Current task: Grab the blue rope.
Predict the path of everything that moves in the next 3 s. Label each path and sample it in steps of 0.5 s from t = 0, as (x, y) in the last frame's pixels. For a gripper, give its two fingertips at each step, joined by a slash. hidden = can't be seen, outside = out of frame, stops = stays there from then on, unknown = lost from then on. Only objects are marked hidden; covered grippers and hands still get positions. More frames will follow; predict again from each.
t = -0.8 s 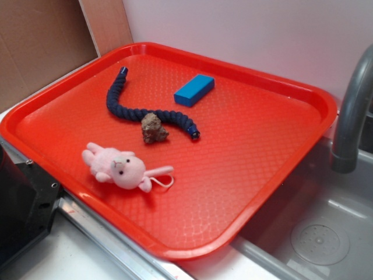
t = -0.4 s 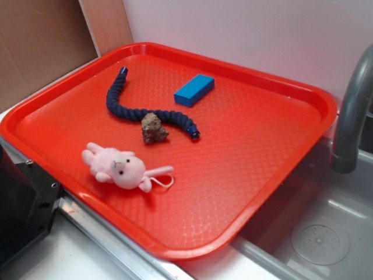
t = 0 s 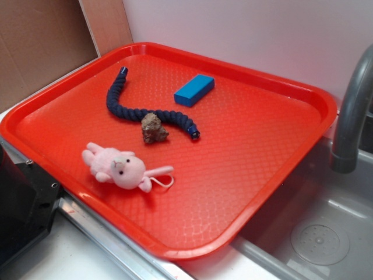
dark blue rope: (142, 113) (142, 113) (142, 113) (142, 112) (144, 110) (134, 103) (104, 70)
robot's right gripper: outside (52, 54)/(101, 44) (91, 90)/(134, 78) (98, 110)/(129, 101) (113, 109)/(129, 104) (106, 88)/(123, 87) (98, 38)/(114, 39)

